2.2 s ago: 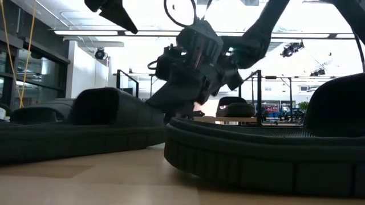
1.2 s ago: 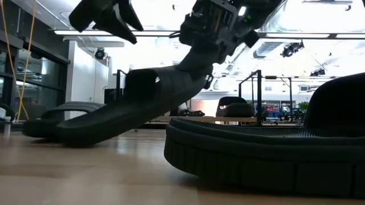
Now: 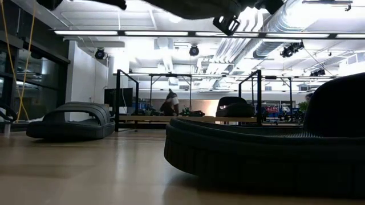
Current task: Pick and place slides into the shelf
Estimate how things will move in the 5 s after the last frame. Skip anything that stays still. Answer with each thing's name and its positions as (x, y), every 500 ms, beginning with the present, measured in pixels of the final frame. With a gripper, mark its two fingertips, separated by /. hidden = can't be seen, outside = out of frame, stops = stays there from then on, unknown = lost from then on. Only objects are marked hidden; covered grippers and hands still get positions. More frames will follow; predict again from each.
black slide sandal: (191, 6) (202, 1) hidden hidden hidden (188, 2) (185, 5) (180, 8) (175, 14) (172, 29) (181, 40)
robot's left gripper: outside outside outside outside outside outside outside outside outside outside/(170, 5) (183, 14)/(182, 19)
robot's right gripper: outside outside outside outside outside outside outside outside/(193, 6) (210, 47)/(210, 52) (231, 48)/(233, 51) (237, 24)/(238, 31)

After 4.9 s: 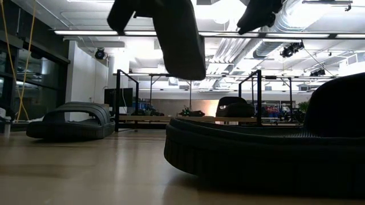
black slide sandal: (179, 38) (188, 48) (194, 61) (199, 76) (200, 84) (203, 93) (205, 98) (206, 101) (206, 102) (206, 105) (205, 106)
robot's left gripper: (181, 11)/(180, 16) (192, 21)/(192, 26) (200, 52)/(200, 57) (203, 61)/(203, 65) (202, 61)/(202, 65) (206, 76)/(206, 79) (215, 88)/(215, 92) (214, 89)/(214, 93) (216, 89)/(215, 95) (215, 87)/(214, 100) (214, 90)/(214, 103)
robot's right gripper: (238, 27)/(239, 33) (237, 20)/(238, 26) stops

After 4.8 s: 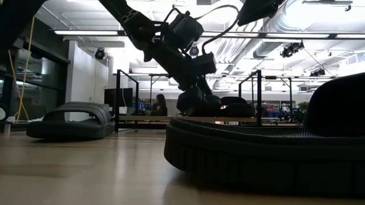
robot's left gripper: (211, 92)/(210, 105) (219, 87)/(220, 99) (225, 84)/(225, 97) (210, 80)/(209, 97) (195, 62)/(195, 81) (184, 48)/(184, 67) (170, 40)/(171, 58) (160, 14)/(161, 33) outside/(139, 0) outside/(111, 9) (81, 41)/(71, 52)
robot's right gripper: (238, 19)/(238, 25) (237, 18)/(238, 25) (238, 19)/(238, 25) (240, 25)/(240, 30) (241, 24)/(240, 30) (236, 19)/(235, 25) (233, 16)/(232, 21) (231, 16)/(231, 21) (233, 14)/(232, 21) (233, 30)/(229, 36) (230, 23)/(227, 32)

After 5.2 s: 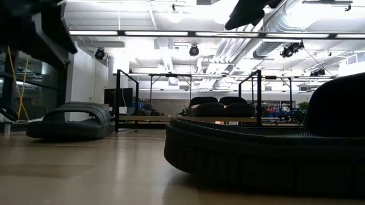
black slide sandal with ridged strap: (71, 122) (71, 122) (71, 122) (71, 122) (71, 122) (71, 122) (72, 122) (72, 121) (73, 120) (73, 118) (81, 100)
robot's left gripper: (77, 50)/(66, 63) (74, 67)/(61, 87) (80, 74)/(67, 94) (83, 95)/(75, 114) (88, 97)/(80, 118) (88, 101)/(82, 124) (91, 93)/(87, 115) (91, 97)/(89, 109) (89, 102)/(89, 105) (87, 104)/(87, 104) (95, 79)/(95, 79)

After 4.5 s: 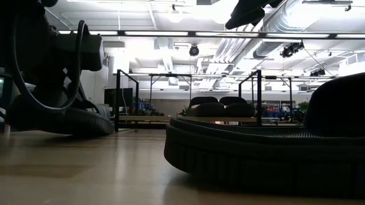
black slide sandal with ridged strap: (73, 118) (81, 100) (89, 82) (113, 57) (134, 35) (141, 21) (141, 19) (138, 25) (136, 22) (135, 19) (142, 11)
robot's left gripper: (87, 104)/(87, 104) (95, 79)/(95, 79) (104, 60)/(104, 60) (128, 35)/(128, 35) (145, 10)/(145, 10) outside outside (139, 6)/(139, 6) (139, 8)/(140, 8) outside outside
robot's right gripper: (232, 17)/(228, 27) (232, 17)/(228, 27) (238, 25)/(233, 33) (233, 32)/(229, 35) (228, 38)/(227, 38) (225, 43)/(225, 42) (226, 43)/(225, 43) (227, 44)/(226, 43) (228, 45)/(226, 44) (226, 43)/(225, 42) (223, 42)/(223, 41)

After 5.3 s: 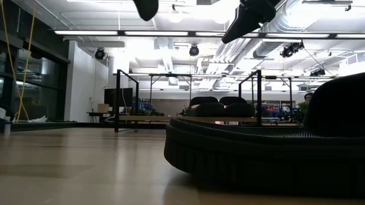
black slide sandal with ridged strap: (145, 6) (156, 5) (162, 8) (171, 18) hidden hidden hidden hidden (186, 1) (170, 22) (170, 45)
robot's left gripper: outside outside outside outside outside outside outside outside outside (170, 2)/(170, 2) (173, 30)/(173, 30)
robot's right gripper: (223, 42)/(223, 41) (224, 42)/(223, 41) (224, 43)/(223, 41) (224, 43)/(223, 41) (224, 43)/(223, 41) (224, 42)/(223, 42) (224, 42)/(222, 41) (224, 42)/(223, 42) (225, 42)/(223, 42) (229, 46)/(227, 46) (230, 47)/(229, 47)

